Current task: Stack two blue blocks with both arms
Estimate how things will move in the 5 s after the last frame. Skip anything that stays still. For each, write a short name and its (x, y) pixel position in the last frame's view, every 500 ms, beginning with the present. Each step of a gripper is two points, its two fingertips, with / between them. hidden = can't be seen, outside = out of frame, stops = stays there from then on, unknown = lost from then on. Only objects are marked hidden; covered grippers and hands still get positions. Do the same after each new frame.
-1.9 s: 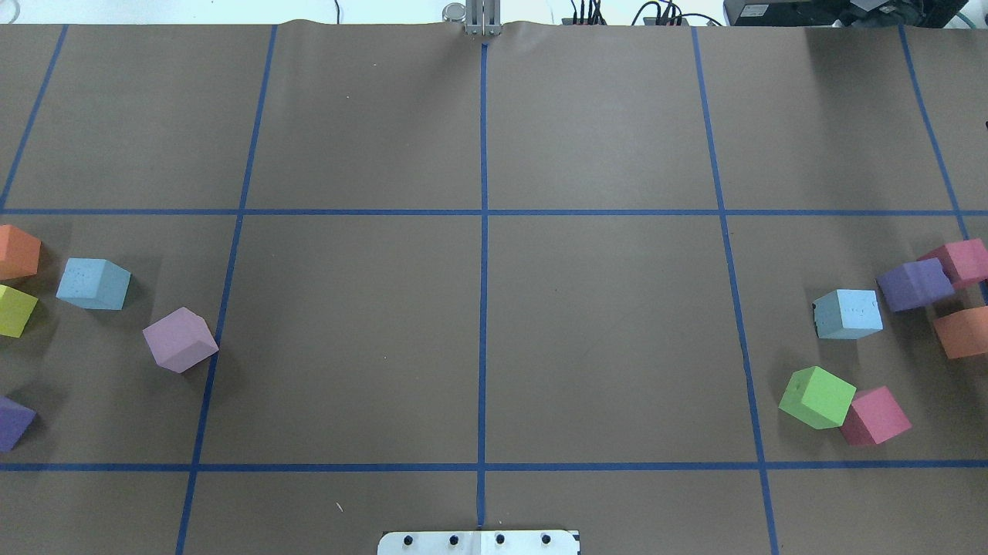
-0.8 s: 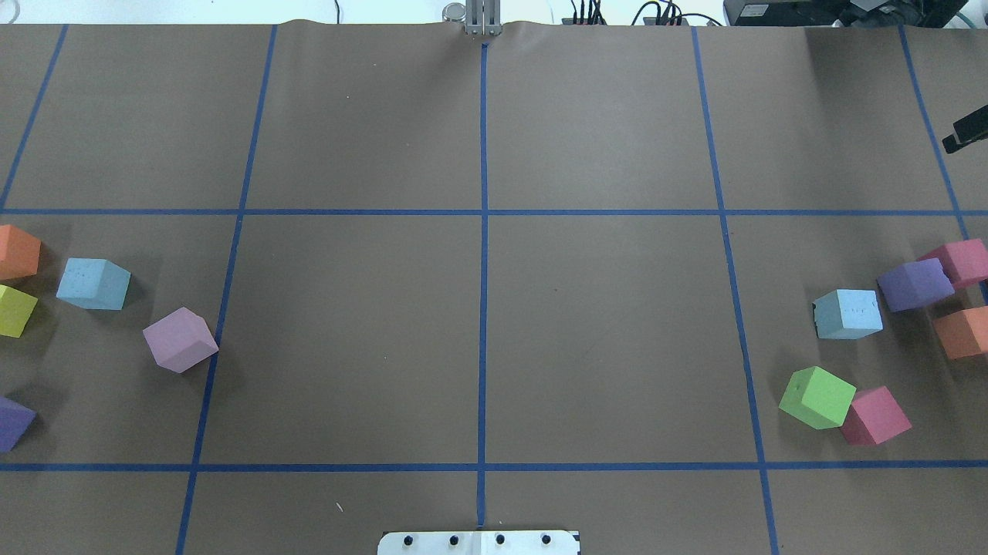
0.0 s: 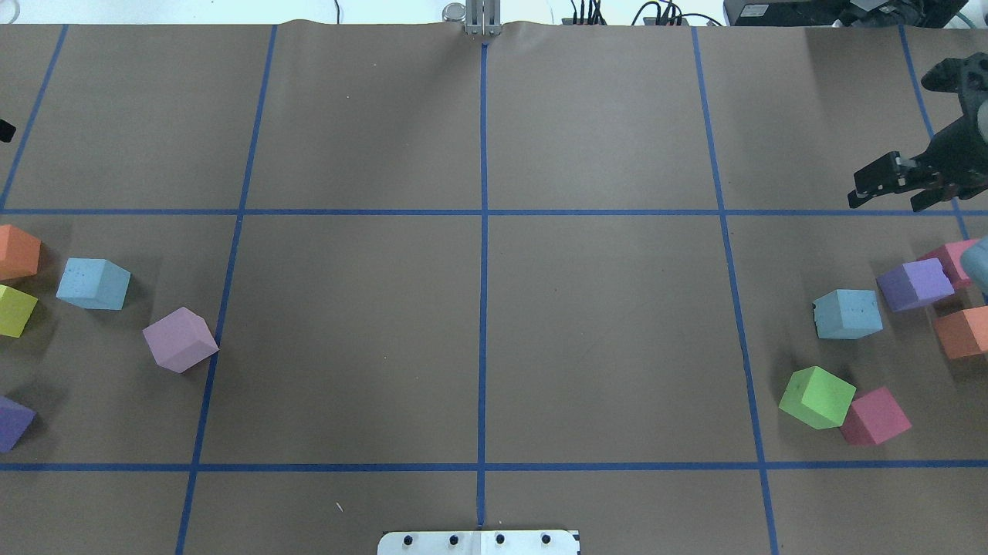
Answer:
robot's left gripper: outside/(5, 137) outside/(39, 143) outside/(43, 147) stops
robot's right gripper: (851, 205)/(909, 207) (825, 263)/(883, 269) (819, 289)/(879, 292) (829, 299)/(890, 299) (833, 305)/(893, 306) (831, 310)/(891, 310) (826, 313)/(885, 312) (815, 314)/(872, 314) (800, 315)/(855, 316) (802, 314)/(852, 315) (802, 308)/(835, 308)

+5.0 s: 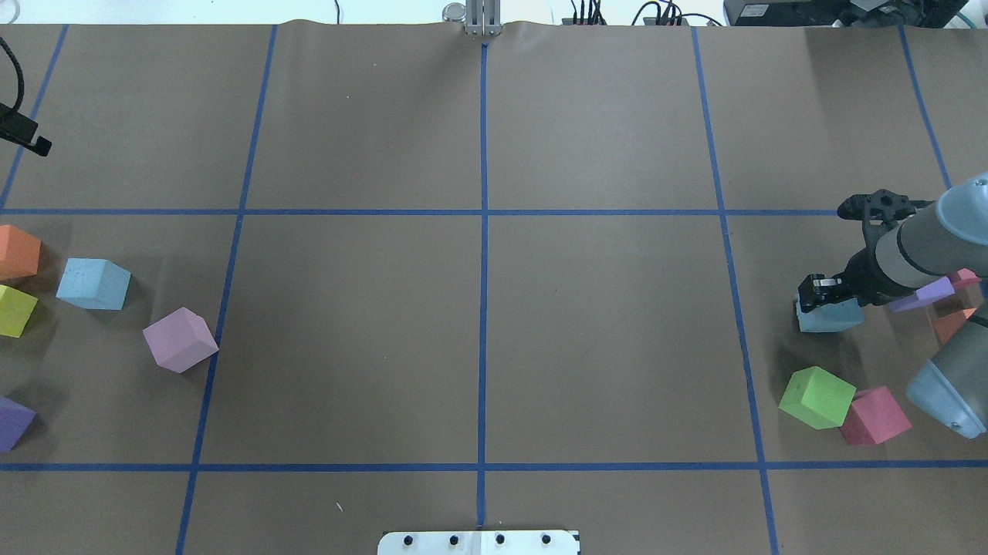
light blue block: (829, 308) (787, 274) (710, 245) (644, 229) (601, 242) (568, 256) (525, 265) (487, 263) (480, 258) stops
light blue block: (94, 284) (94, 284) (94, 284) (94, 284) (94, 284) (94, 284) (94, 284) (94, 284) (94, 284) (100, 282) (133, 249)
robot's left gripper: outside/(42, 151) (6, 155)/(63, 162) (35, 188)/(90, 190) (56, 231)/(110, 230) (61, 260)/(114, 259) (73, 274)/(125, 272) (67, 282)/(120, 281) (69, 283)/(121, 282) (74, 284)/(120, 283) (89, 283)/(121, 283) (101, 256)/(134, 252)
robot's right gripper: (802, 308)/(834, 308) (763, 270)/(797, 271) (687, 223)/(723, 224) (611, 228)/(648, 231) (561, 242)/(598, 245) (551, 252)/(588, 255) (506, 266)/(542, 269) (468, 262)/(504, 265) (462, 256)/(501, 261) (461, 258)/(500, 262) (459, 265)/(497, 269)

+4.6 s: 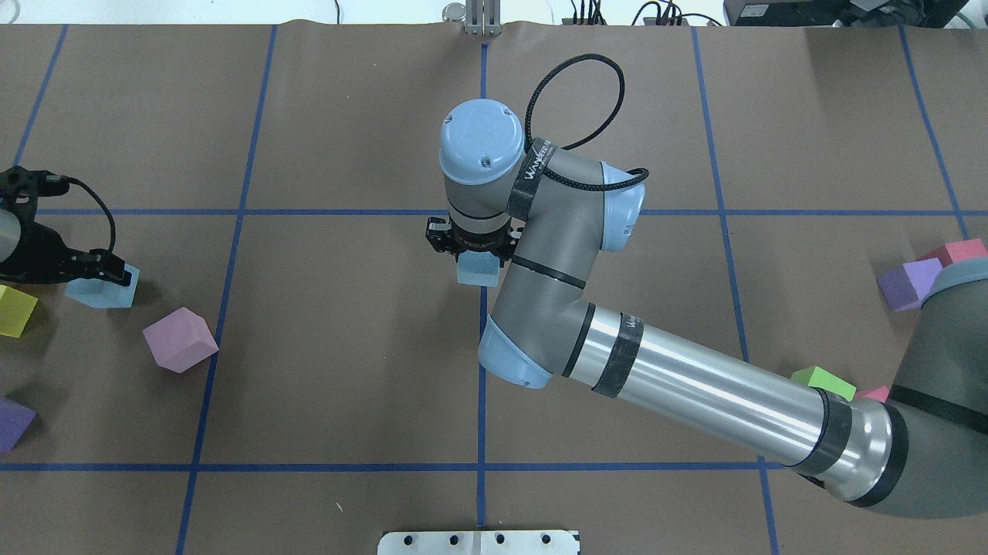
light blue block: (102, 282) (141, 241) (181, 199) (233, 175) (318, 195) (399, 216) (450, 231) (464, 235) (468, 239) stops
robot's left gripper: (92, 282)/(123, 281) (110, 245)/(143, 240) (167, 191)/(204, 185) (218, 174)/(256, 167) (303, 195)/(341, 187) (383, 217)/(420, 208) (433, 231)/(469, 222) (443, 236)/(479, 229) (448, 238)/(483, 232) stops
robot's right gripper: (461, 259)/(499, 263) (458, 267)/(496, 270) (457, 274)/(494, 277) (452, 256)/(507, 260) (531, 161)/(587, 164) (725, 87)/(780, 85) (911, 51)/(968, 41) (982, 46)/outside stops

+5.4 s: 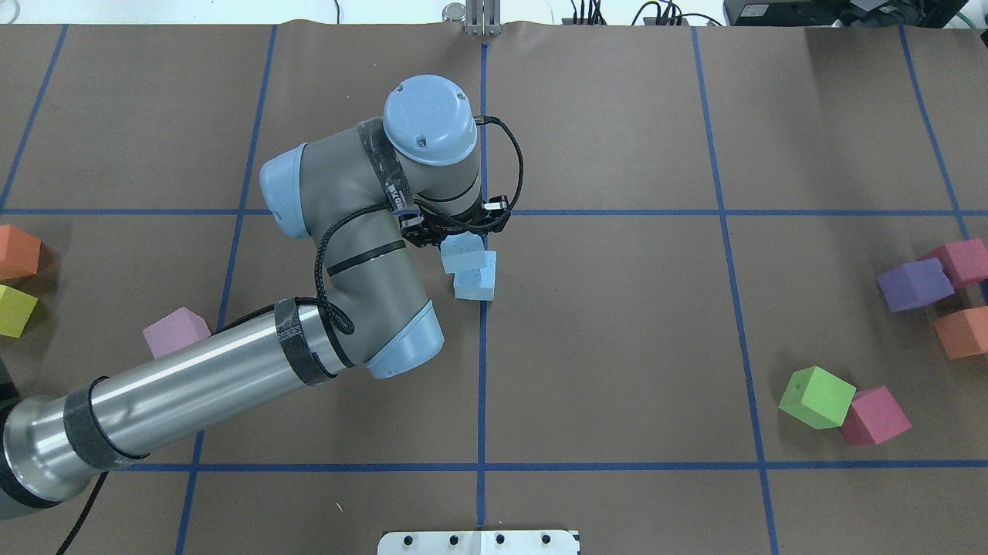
robot's left gripper: (442, 247)/(477, 241) (445, 254)/(480, 248) (449, 263)/(483, 257) (446, 263)/(487, 257) (439, 261)/(498, 252) (403, 225)/(468, 220) (222, 124)/(292, 125) (3, 68)/(72, 83) outside outside outside
robot's right gripper: (982, 46)/outside (979, 47)/outside (974, 48)/outside (973, 47)/outside (973, 47)/outside (972, 49)/outside (964, 52)/outside (955, 40)/outside (947, 33)/outside (959, 59)/outside outside

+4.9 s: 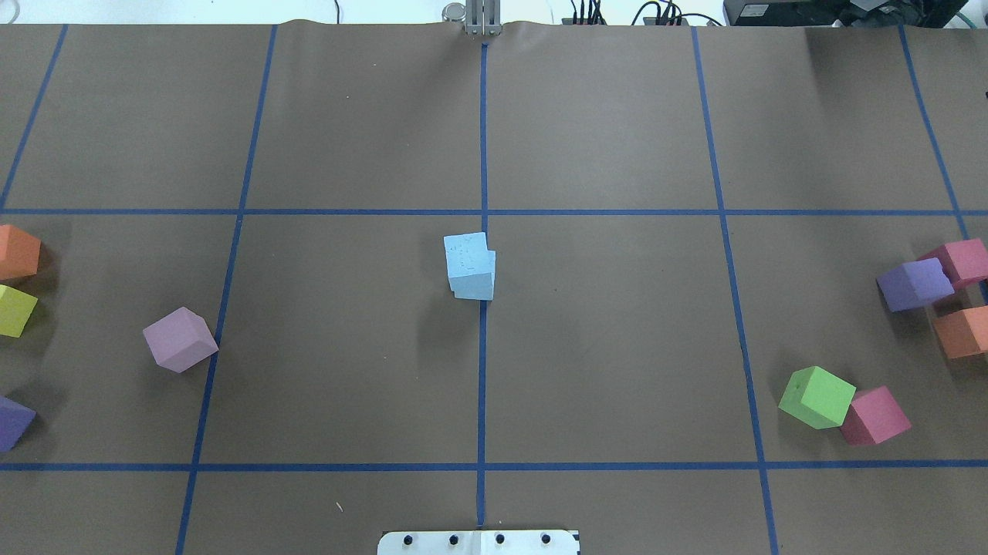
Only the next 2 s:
robot's right gripper: (986, 103)/outside outside outside outside outside

